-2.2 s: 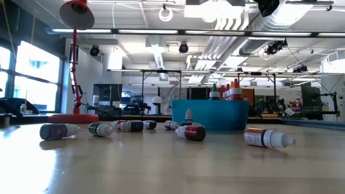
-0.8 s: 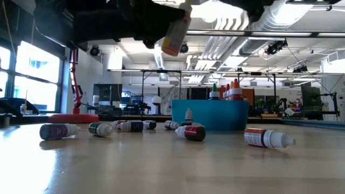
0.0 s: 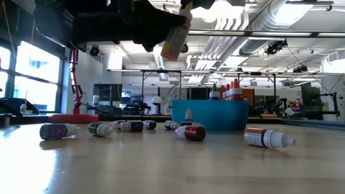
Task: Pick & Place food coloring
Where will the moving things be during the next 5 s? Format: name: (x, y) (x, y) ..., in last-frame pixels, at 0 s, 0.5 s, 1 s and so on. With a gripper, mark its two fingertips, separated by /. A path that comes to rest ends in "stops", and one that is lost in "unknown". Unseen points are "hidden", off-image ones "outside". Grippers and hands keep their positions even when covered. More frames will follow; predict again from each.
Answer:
large yellow food coloring bottle: (176, 33) (176, 34) (176, 35) (176, 34) (177, 33) (177, 32) (177, 33) (180, 37) (187, 44) (198, 55) (212, 70)
robot's left gripper: (185, 26)/(185, 20) (185, 26)/(185, 20) (185, 28)/(185, 23) (185, 24)/(185, 19) (185, 24)/(185, 18) (185, 22)/(185, 16) (185, 21)/(185, 15) (185, 23)/(185, 18) (184, 33)/(186, 27) (180, 42)/(184, 35) (179, 44)/(183, 37)
robot's right gripper: (182, 4)/(181, 11) (182, 13)/(182, 19) (186, 17)/(186, 22) (187, 15)/(186, 21) (185, 14)/(184, 19) (186, 14)/(183, 20) (182, 14)/(179, 19) (185, 17)/(183, 21) (190, 23)/(189, 27) (207, 39)/(207, 41) (215, 57)/(216, 59)

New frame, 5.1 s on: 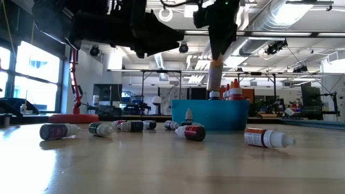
large yellow food coloring bottle: (215, 73) (217, 83) (218, 80) (215, 85) (222, 99) (218, 102) (215, 105) stops
robot's left gripper: (179, 45)/(183, 38) (178, 51)/(182, 45) (178, 51)/(182, 46) (178, 52)/(182, 47) (178, 52)/(182, 47) (178, 52)/(182, 47) (178, 52)/(182, 47) (173, 61)/(178, 59) (186, 68)/(187, 67) (196, 97)/(196, 97) (202, 115)/(202, 115)
robot's right gripper: (215, 60)/(217, 61) (216, 71)/(217, 72) (220, 67)/(217, 68) (218, 70)/(213, 71) (227, 85)/(219, 85) (224, 87)/(216, 87) (224, 87)/(217, 87) (229, 77)/(224, 76) (241, 46)/(241, 46) (231, 55)/(231, 55) (235, 58)/(235, 58)

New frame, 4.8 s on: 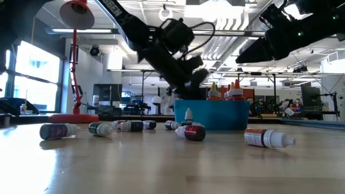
small orange-label bottle: (268, 138) (268, 138) (268, 138) (268, 138) (268, 138) (268, 138) (268, 138) (268, 138) (249, 127) (218, 107) (200, 91)
robot's left gripper: (203, 107)/(203, 107) (203, 115)/(203, 115) (208, 111)/(208, 111) (194, 77)/(194, 77) (134, 31)/(134, 31) (87, 64)/(87, 64) (82, 74)/(82, 74) stops
robot's right gripper: (235, 61)/(236, 61) (234, 56)/(234, 56) (234, 55)/(234, 55) (231, 44)/(231, 44) (218, 30)/(216, 34) (210, 34)/(212, 42) (254, 72)/(254, 86) (262, 119)/(265, 125) (259, 134)/(261, 139) (228, 122)/(228, 125) (188, 77)/(189, 78)

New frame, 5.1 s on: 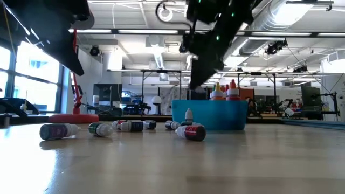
small green-label bottle: (101, 129) (101, 129) (101, 129) (101, 129) (103, 129) (104, 129) (101, 129) (136, 114) (191, 71) hidden hidden
robot's left gripper: (84, 73)/(84, 73) (84, 73)/(84, 73) (83, 74)/(82, 75) (103, 85)/(93, 86) (107, 121)/(93, 125) (118, 123)/(102, 128) (117, 138)/(102, 142) (150, 113)/(147, 115) (195, 73)/(197, 74) (191, 105)/(195, 105) (163, 46)/(163, 42)
robot's right gripper: (191, 87)/(192, 87) (192, 93)/(194, 93) (174, 36)/(176, 40) (193, 42)/(193, 47) (237, 70)/(236, 71) (248, 67)/(242, 74) (267, 76)/(260, 83) (261, 73)/(255, 79) (261, 74)/(255, 80) (261, 75)/(255, 81) (250, 72)/(248, 77)

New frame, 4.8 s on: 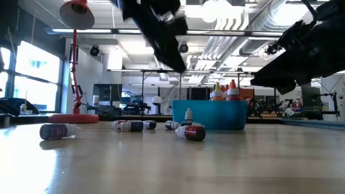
small purple-label bottle: (59, 131) (59, 131) (59, 131) (59, 131) (78, 126) (128, 110) (183, 89) hidden hidden hidden hidden
robot's left gripper: (185, 75)/(187, 74) (119, 34)/(117, 26) (64, 98)/(71, 90) (64, 132)/(73, 126) (68, 142)/(72, 142) (150, 93)/(152, 92) (187, 88)/(189, 88) (186, 100)/(190, 101) (142, 71)/(142, 70) (127, 109)/(125, 111) (129, 123)/(128, 125)
robot's right gripper: (254, 75)/(251, 81) (248, 61)/(245, 67) (244, 62)/(243, 67) (245, 63)/(243, 69) (245, 64)/(243, 69) (244, 62)/(243, 68) (245, 64)/(243, 70) (245, 67)/(244, 72) stops

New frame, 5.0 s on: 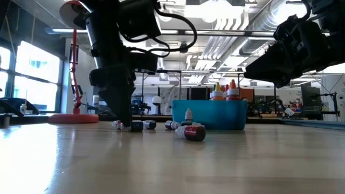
small dark blue-label bottle: (131, 127) (136, 125) (169, 92) (189, 79) hidden hidden hidden hidden hidden hidden hidden
small red-label bottle: (121, 124) (121, 124) (120, 124) (120, 124) (120, 124) (120, 124) (120, 124) (121, 124) (124, 122) (172, 81) hidden
robot's left gripper: (129, 123)/(128, 125) (132, 129)/(130, 132) (175, 88)/(175, 89) (186, 89)/(189, 89) (174, 71)/(177, 70) (138, 59)/(136, 57) (126, 106)/(123, 109) (119, 124)/(117, 125) (122, 127)/(121, 128) (172, 84)/(173, 84) (186, 96)/(188, 95)
robot's right gripper: (246, 69)/(244, 74) (245, 69)/(244, 74) (245, 69)/(244, 74) (245, 69)/(243, 74) (243, 64)/(242, 69) (208, 49)/(207, 53) (200, 49)/(199, 54) (201, 50)/(200, 54) (200, 51)/(200, 55) (201, 51)/(200, 55) (202, 55)/(202, 58)

